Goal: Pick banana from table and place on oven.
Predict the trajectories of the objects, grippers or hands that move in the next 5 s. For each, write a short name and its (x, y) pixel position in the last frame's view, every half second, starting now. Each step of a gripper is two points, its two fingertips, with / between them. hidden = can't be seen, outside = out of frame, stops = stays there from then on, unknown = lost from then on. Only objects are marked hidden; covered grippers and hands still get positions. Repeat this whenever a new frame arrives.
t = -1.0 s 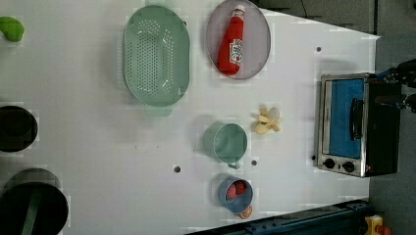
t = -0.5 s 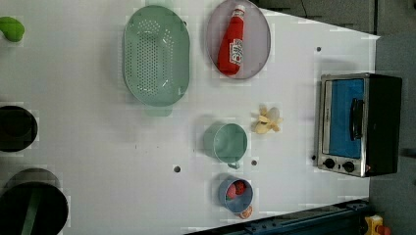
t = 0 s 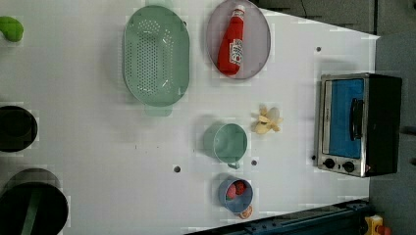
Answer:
peeled toy banana: (267, 121) (267, 121) (267, 121) (267, 121) (267, 123) (272, 120) (293, 114) (368, 103) (406, 100) (408, 116) (407, 130)
black two-finger gripper: (400, 130)/(411, 162) (313, 109)/(330, 133) (284, 113)/(301, 135) (268, 114)/(282, 134) (256, 126)/(269, 142) (261, 127)/(270, 138) (285, 124)/(291, 131) (361, 114)/(367, 124) (404, 110)/(408, 120) (405, 125)/(410, 133) (402, 139)/(409, 147)

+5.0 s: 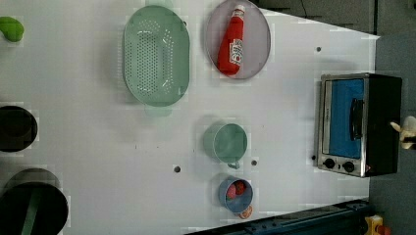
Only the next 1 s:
peeled toy banana: (407, 131) (400, 129) (393, 128)
black two-finger gripper: (402, 140)/(409, 147) (401, 131)/(409, 144) (400, 121)/(409, 141)

